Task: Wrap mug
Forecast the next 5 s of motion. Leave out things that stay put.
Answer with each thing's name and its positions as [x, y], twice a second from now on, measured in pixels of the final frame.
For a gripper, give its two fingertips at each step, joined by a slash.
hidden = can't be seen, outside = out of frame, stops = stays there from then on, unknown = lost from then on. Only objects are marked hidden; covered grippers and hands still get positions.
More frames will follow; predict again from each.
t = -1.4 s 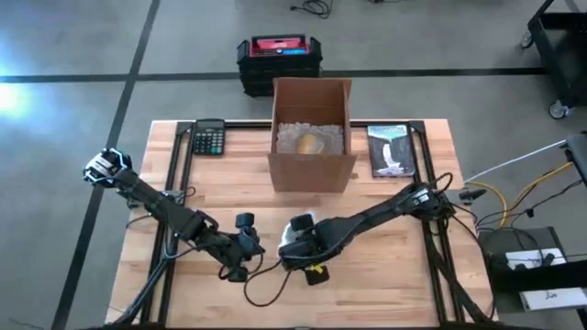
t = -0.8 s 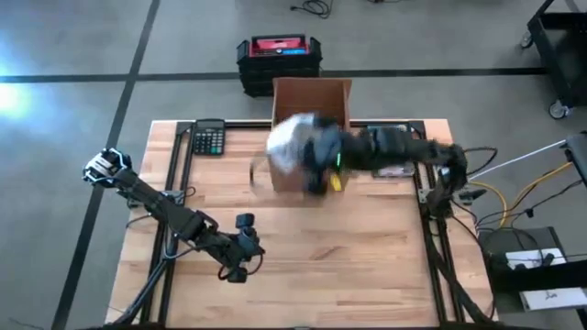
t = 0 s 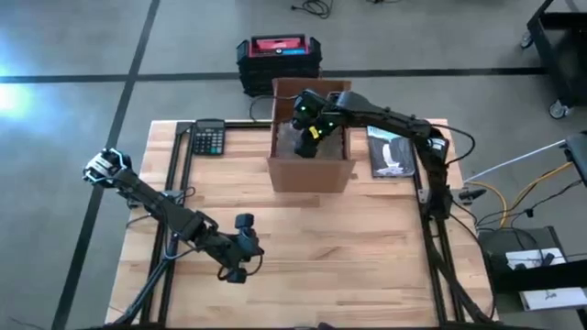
left gripper: [264, 251]/[263, 253] [262, 249]/[261, 251] [246, 222]/[245, 224] [238, 207]/[238, 208] [234, 197]/[234, 199] [230, 194]/[230, 195] [232, 194]/[232, 195] [232, 190]/[232, 192] [234, 189]/[234, 191] stops
right gripper: [290, 133]/[297, 145] [297, 112]/[309, 133] [333, 142]/[335, 147] [346, 182]/[346, 187] [355, 195]/[355, 197] [364, 198]/[364, 200] [369, 203]/[369, 205] [372, 210]/[373, 212] [371, 205]/[372, 207] [369, 200]/[370, 202] [368, 197]/[369, 199]

